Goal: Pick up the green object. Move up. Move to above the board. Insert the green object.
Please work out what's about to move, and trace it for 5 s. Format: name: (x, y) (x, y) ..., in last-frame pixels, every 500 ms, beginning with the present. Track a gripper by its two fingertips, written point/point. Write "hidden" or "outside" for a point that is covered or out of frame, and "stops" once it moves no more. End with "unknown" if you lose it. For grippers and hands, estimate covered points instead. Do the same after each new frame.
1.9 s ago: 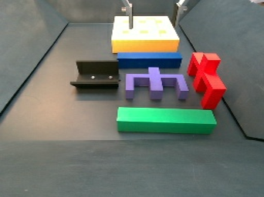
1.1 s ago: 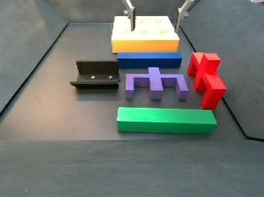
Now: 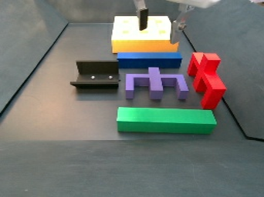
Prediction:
gripper: (143, 28)/(172, 40) (150, 30)/(169, 45) (159, 46)/(173, 64) (161, 73)/(170, 97) (167, 86)/(172, 116) (163, 92)/(166, 121) (165, 97)/(169, 125) (166, 101)/(170, 129) (167, 109)/(169, 121) (169, 110)/(171, 123) (167, 109)/(169, 121)

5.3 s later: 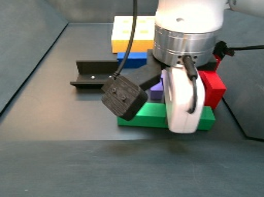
green rectangular bar: (166, 116) (168, 103) hidden hidden hidden hidden hidden hidden hidden hidden hidden
gripper: (167, 108)/(168, 120) (170, 95)/(172, 108) (183, 46)/(187, 57) outside outside outside outside outside outside outside outside

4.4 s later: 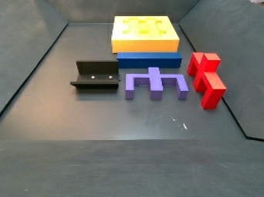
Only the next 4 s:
green rectangular bar: hidden hidden (154, 12) (155, 16) (157, 22) (156, 23) (155, 23) stops
gripper: outside outside (147, 3)/(158, 4) (148, 13)/(158, 13) (150, 18)/(159, 18) (149, 18)/(159, 18) (148, 19)/(158, 19) (148, 20)/(157, 20) (148, 21)/(157, 21)

